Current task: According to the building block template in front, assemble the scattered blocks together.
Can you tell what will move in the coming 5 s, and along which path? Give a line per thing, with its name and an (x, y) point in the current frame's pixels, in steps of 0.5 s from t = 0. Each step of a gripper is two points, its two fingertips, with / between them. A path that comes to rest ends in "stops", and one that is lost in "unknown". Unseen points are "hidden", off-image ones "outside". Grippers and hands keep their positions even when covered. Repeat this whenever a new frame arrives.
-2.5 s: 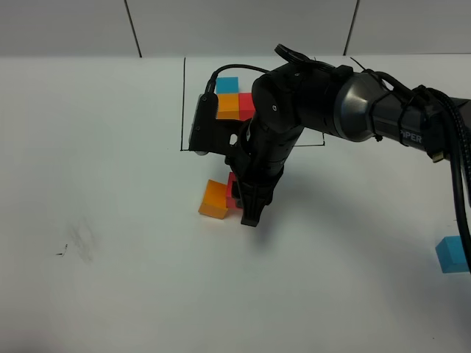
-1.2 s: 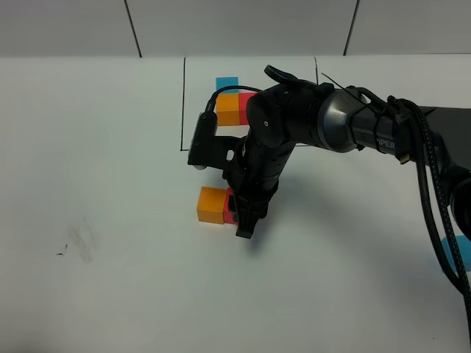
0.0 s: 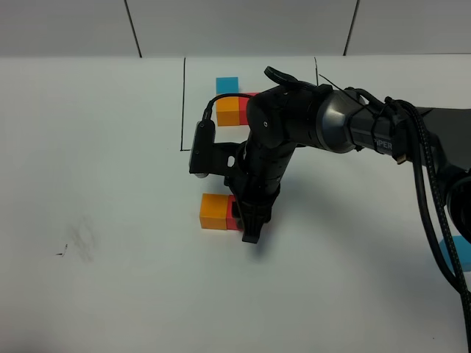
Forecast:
black robot gripper: (239, 227)/(241, 204) (240, 232)/(243, 199) (244, 243)/(248, 193) (257, 231)/(259, 181) (277, 205)/(279, 159) (297, 178)/(298, 136) (318, 158)/(322, 119) (367, 163)/(376, 125) (429, 206)/(435, 169) (465, 244)/(470, 210) (453, 253)/(470, 226)

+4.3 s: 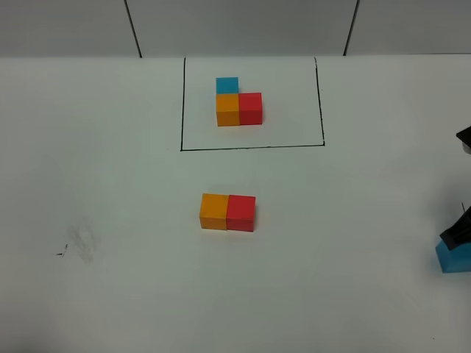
blue cube: (456, 254) (456, 254) (456, 254) (456, 254) (456, 254) (456, 254) (455, 248) (450, 241) (439, 193) (387, 137) (338, 118)
black robot gripper: (468, 240)/(470, 204) (458, 249)/(470, 220) (444, 260)/(470, 237) (440, 264)/(470, 243) (440, 261)/(470, 243) (441, 267)/(470, 250) (442, 262)/(466, 244) (437, 260)/(461, 238) (432, 215)/(449, 190) (386, 155)/(396, 132) (339, 135)/(348, 113)

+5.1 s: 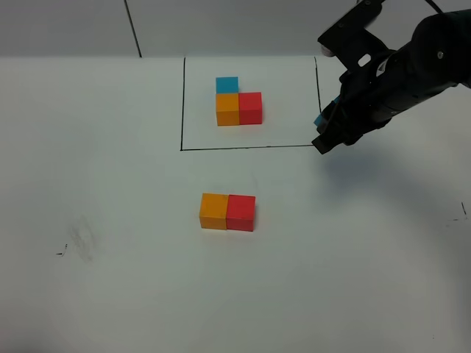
blue cube: (331, 117) (279, 106) (251, 115) (241, 129) (233, 142) (234, 151) (234, 160) (237, 162) (241, 159) (237, 157) (226, 164)
black robot gripper: (332, 133)/(341, 111) (280, 122)/(289, 100) (252, 131)/(259, 108) (242, 146)/(246, 123) (234, 161)/(235, 138) (240, 167)/(230, 148) (246, 173)/(225, 158) (251, 174)/(225, 161) (255, 171)/(229, 159) (251, 169)/(225, 158) (240, 176)/(214, 165)

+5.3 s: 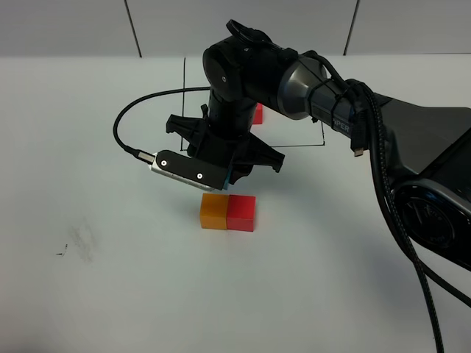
orange cube: (214, 211) (214, 211) (214, 211) (214, 212) (214, 213) (215, 215) (222, 220) (223, 221) (222, 223) (221, 225) (221, 228)
red cube: (241, 213) (241, 213) (241, 213) (241, 214) (241, 215) (243, 218) (248, 223) (249, 225) (249, 227) (249, 229) (249, 232)
blue cube: (218, 172) (219, 178) (216, 182) (217, 183) (217, 185) (219, 188) (225, 192) (226, 194) (225, 195) (225, 198) (225, 201)
black robot gripper: (232, 184)/(205, 174) (233, 185)/(206, 178) (231, 185)/(204, 179) (232, 187)/(204, 181) (232, 190)/(204, 184) (235, 194)/(207, 187) (241, 198)/(212, 192) (242, 200)/(213, 193) (242, 202)/(213, 195) (241, 205)/(212, 197) (242, 210)/(212, 202)

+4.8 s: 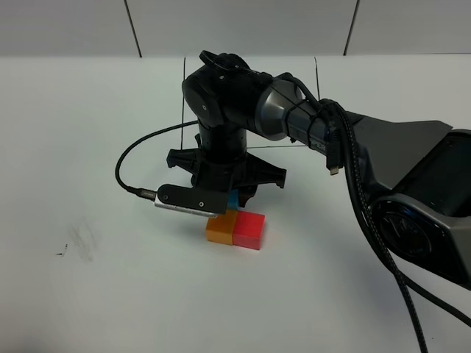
black robot gripper: (241, 207)/(212, 199) (242, 214)/(213, 206) (239, 215)/(210, 207) (237, 217)/(208, 208) (244, 219)/(198, 207) (246, 217)/(192, 205) (248, 201)/(190, 189) (238, 176)/(205, 168) (235, 159)/(225, 154) (243, 139)/(242, 135) (274, 105)/(277, 101)

